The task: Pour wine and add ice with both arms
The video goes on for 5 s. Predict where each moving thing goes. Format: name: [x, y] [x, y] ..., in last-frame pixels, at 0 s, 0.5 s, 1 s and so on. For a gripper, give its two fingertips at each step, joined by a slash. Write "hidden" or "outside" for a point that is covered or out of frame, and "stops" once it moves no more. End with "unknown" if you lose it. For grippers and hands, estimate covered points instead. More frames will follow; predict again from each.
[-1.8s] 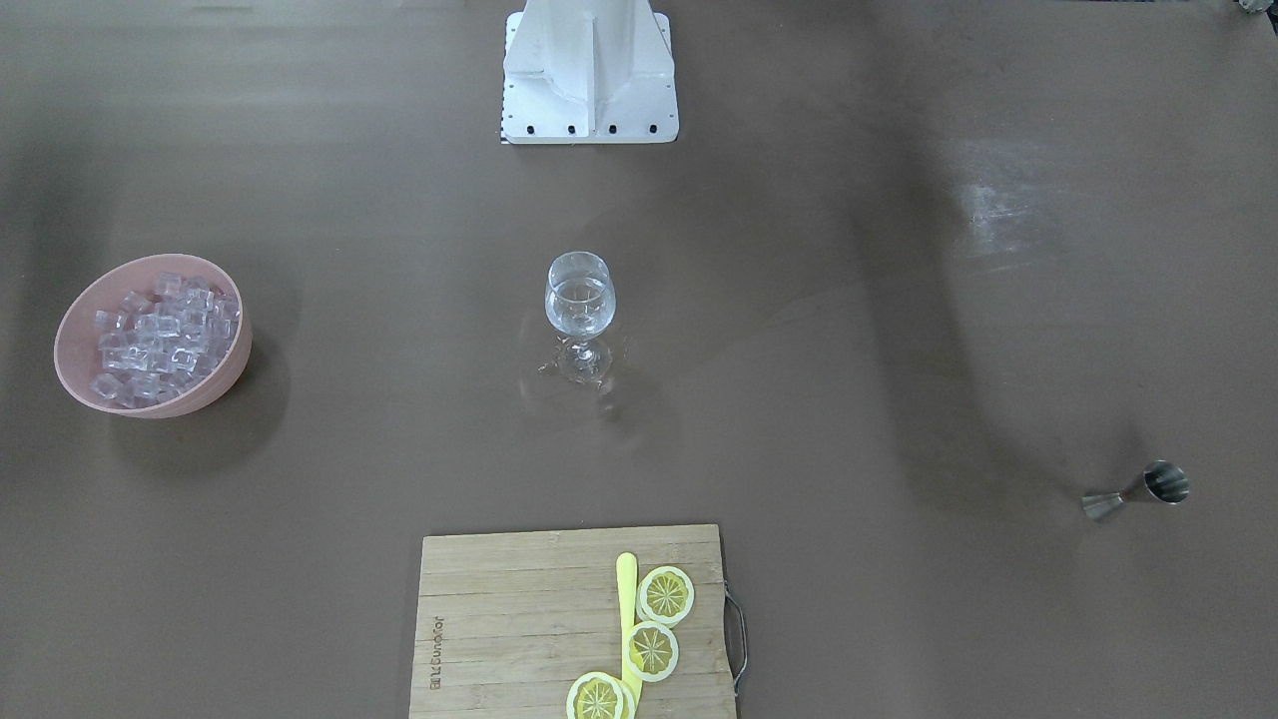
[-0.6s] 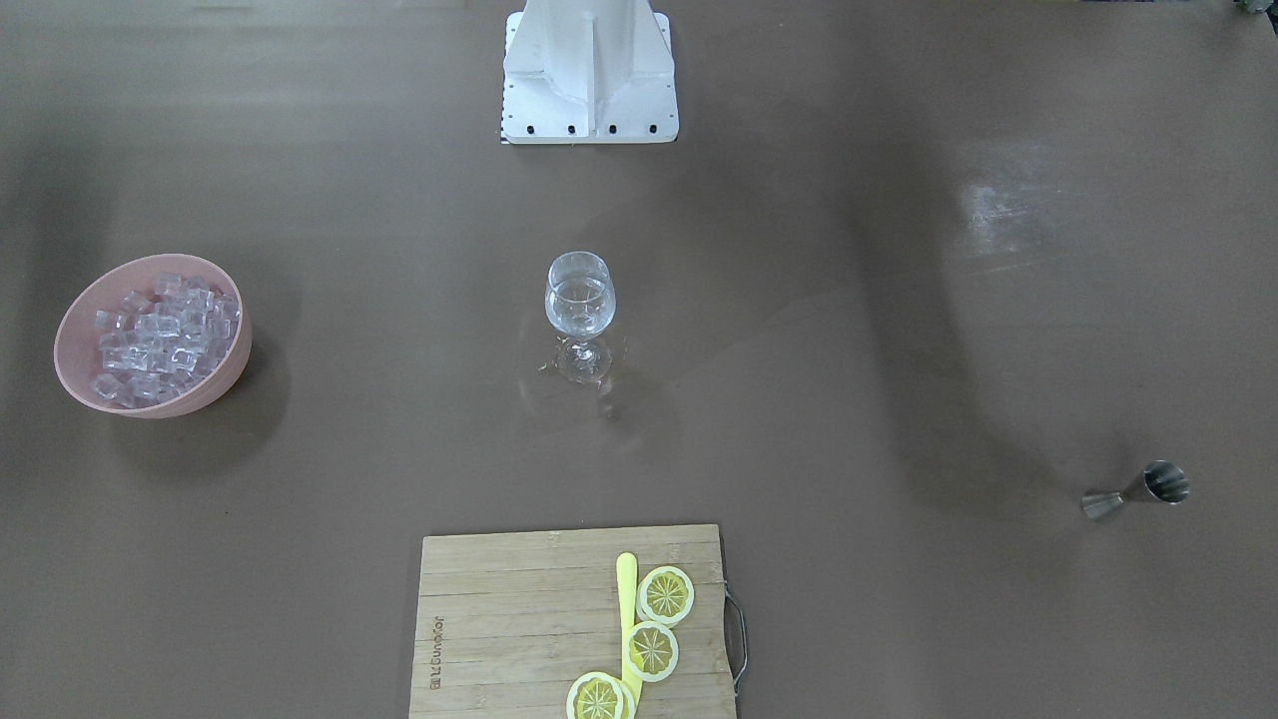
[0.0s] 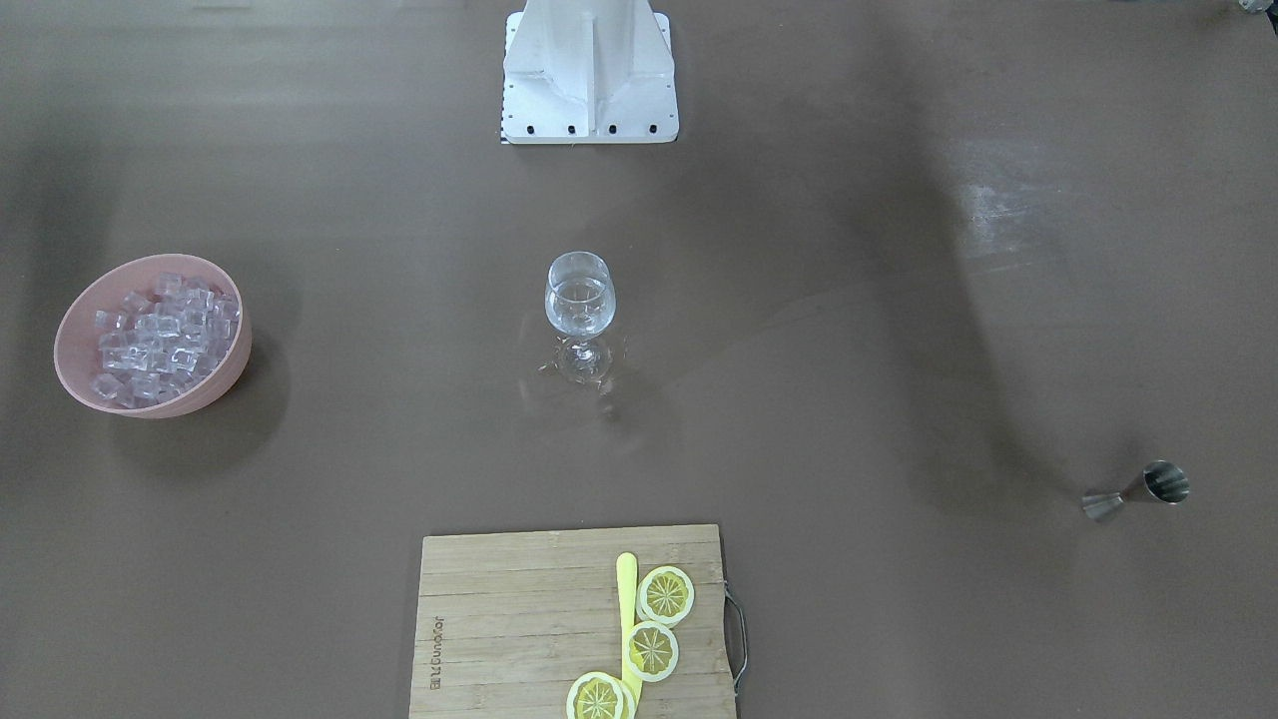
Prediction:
robot's left gripper: outside outside outside outside/[1249, 374] [1257, 419]/[1182, 399] [1237, 431]/[1160, 415] [1194, 446]/[1116, 432] [1165, 464]/[1088, 451] [1164, 477]/[1091, 469] [1175, 486]/[1105, 484] [1179, 492]/[1108, 491]

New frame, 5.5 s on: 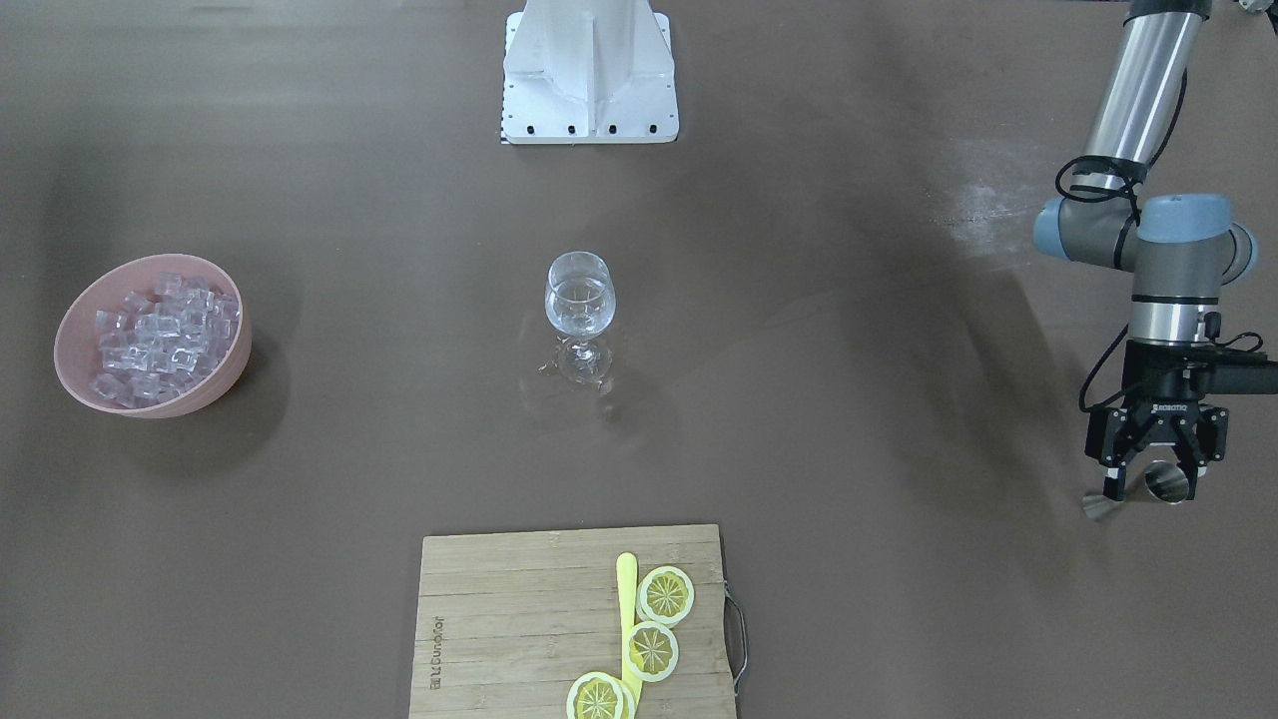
steel double-cone jigger: [1138, 489] [1138, 489] [1144, 490] [1132, 485] [1099, 473] [1051, 451] [981, 432] [903, 415] [824, 382] [745, 346] [683, 318]
robot's left gripper: [1182, 499]/[1113, 499] [1173, 508]/[1114, 509] [1159, 509]/[1132, 510] [1150, 510]/[1126, 510] [1106, 498]/[1080, 492] [1055, 476]/[1030, 467] [960, 463]/[935, 449] [885, 446]/[864, 430] [831, 427]/[812, 412] [750, 384]/[733, 370] [668, 342]/[654, 331]

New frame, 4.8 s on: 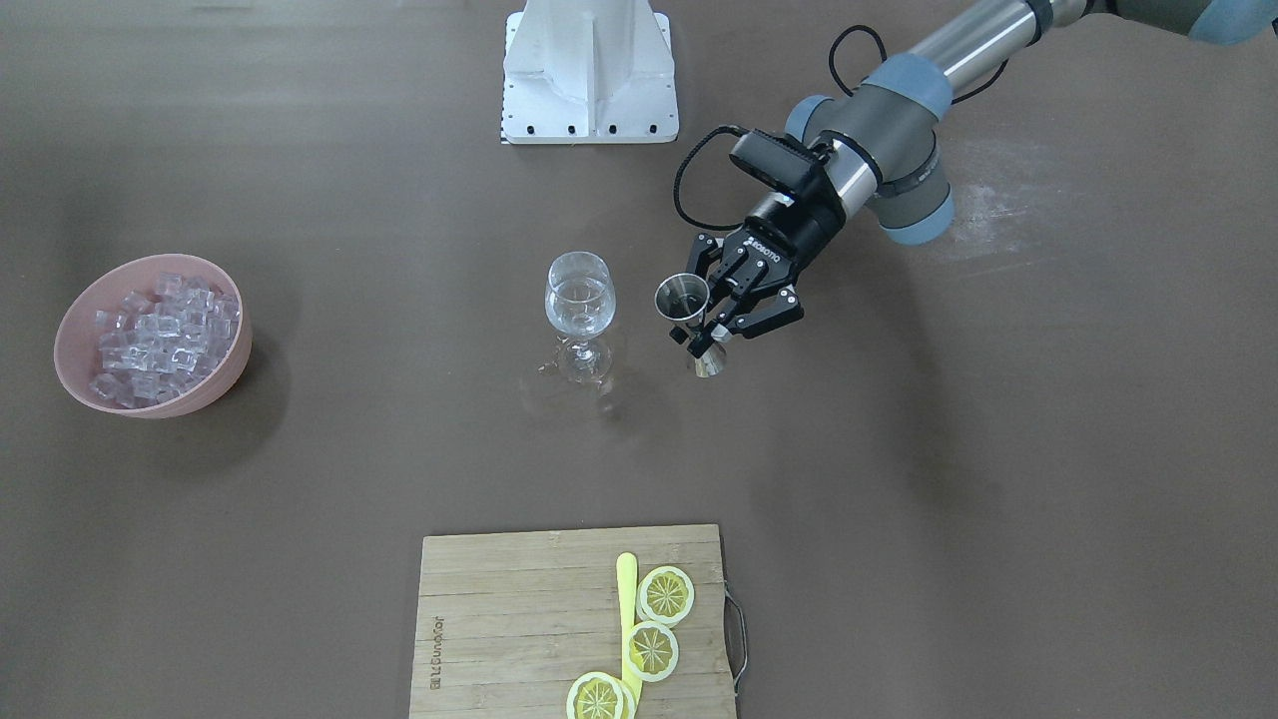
steel double-cone jigger: [691, 322] [665, 310] [640, 297] [625, 293] [622, 295] [623, 297] [625, 299] [627, 301] [626, 307] [624, 313] [691, 333]
robot's left gripper: [690, 354]/[675, 342] [643, 319]/[631, 310] [636, 321]/[628, 313] [618, 316]/[613, 311] [614, 316]/[613, 313] [615, 318]/[616, 317] [620, 322]/[622, 323] [619, 323]/[622, 325] [620, 329]/[625, 331] stops

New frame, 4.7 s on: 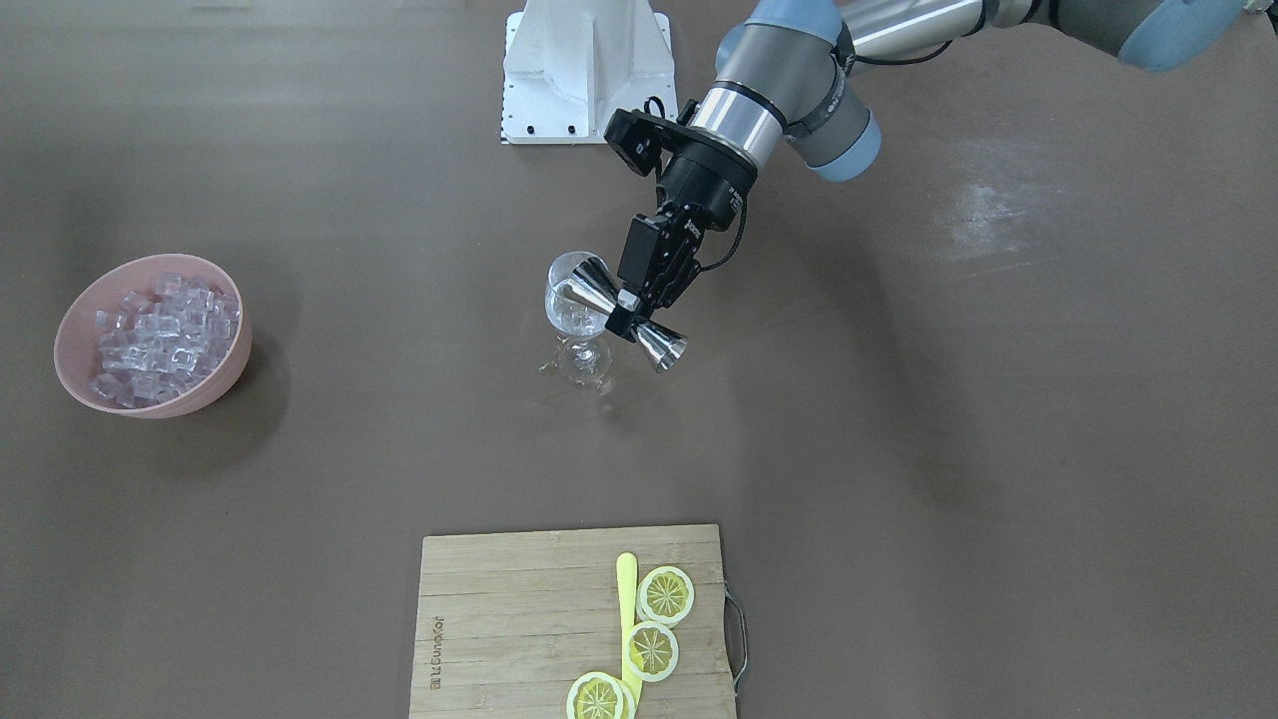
steel double-cone jigger: [623, 316] [736, 345] [849, 375] [962, 404] [1023, 457] [1082, 510] [1131, 553] [1131, 553] [1118, 555] stops
robot's left gripper: [615, 335]/[623, 339] [632, 344]/[636, 346] [758, 394]/[747, 390] [972, 438]/[948, 433] [1068, 523]/[1043, 520] [1109, 563]/[1088, 564] [1128, 565]/[1110, 567] [1126, 563]/[1108, 565] [1128, 563]/[1104, 565] [1132, 562]/[1097, 566] [1146, 545]/[1081, 549]

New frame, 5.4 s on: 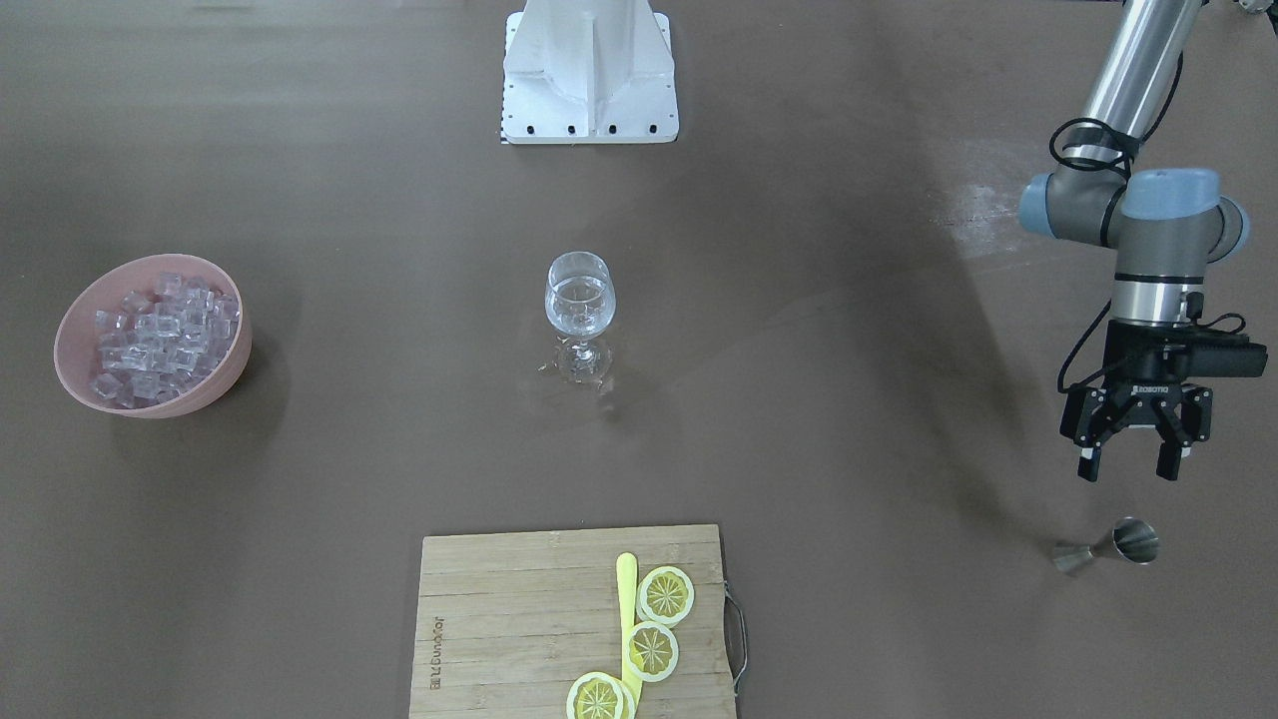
clear ice cube: [196, 300] [196, 300] [196, 300] [196, 300] [196, 300] [196, 300] [228, 293] [393, 259] [521, 240] [544, 266] [567, 292]
robot's left gripper: [1165, 485]/[1090, 486] [1241, 435]/[1168, 427] outside/[1221, 363] outside/[1214, 314] outside/[1227, 310] outside/[1236, 309] outside/[1239, 307] outside/[1236, 294] outside/[1243, 298] outside/[1250, 302] outside/[1251, 303]
robot's right gripper: outside [31, 268]/outside [114, 293]/[21, 298] [182, 310]/[99, 318] [193, 322]/[135, 329] [182, 323]/[161, 325] [230, 292]/[207, 296] [412, 249]/[389, 251] [555, 237]/[532, 238] [596, 252]/[574, 253] [610, 256]/[553, 259]

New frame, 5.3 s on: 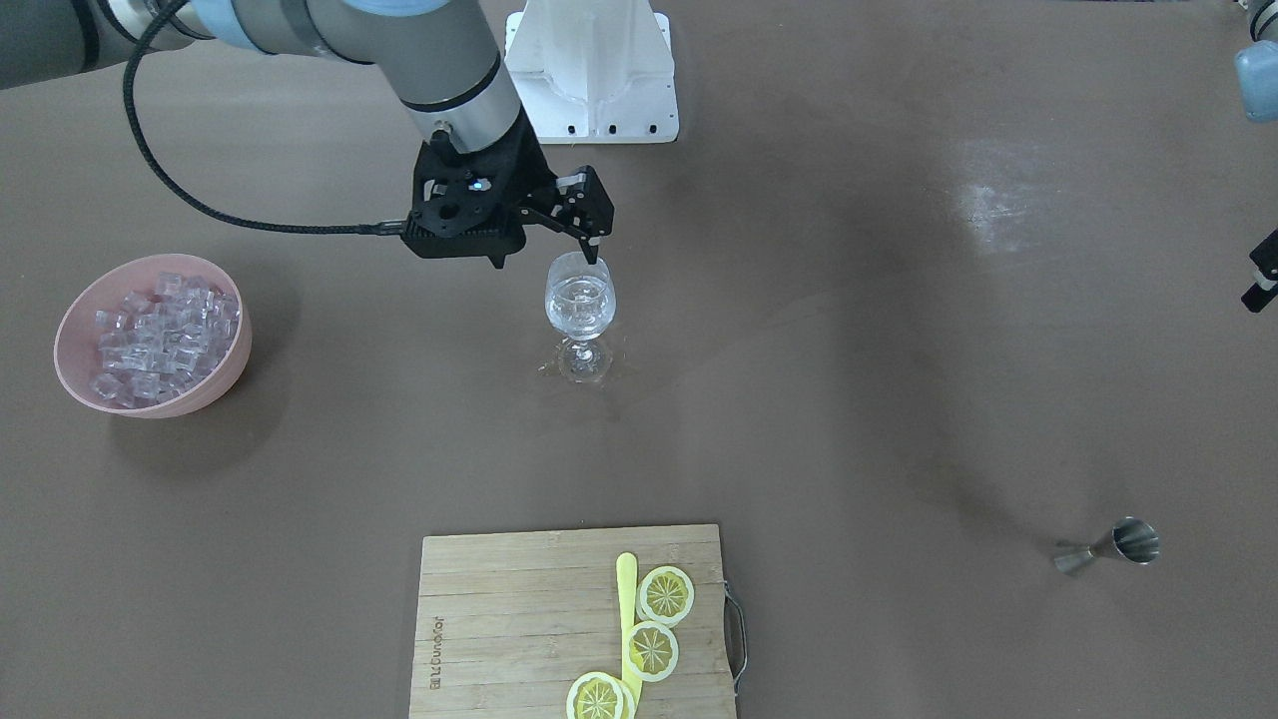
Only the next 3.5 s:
robot's right gripper: [590, 258]/[508, 262] [348, 301]/[259, 313] [63, 334]/outside outside outside outside outside outside

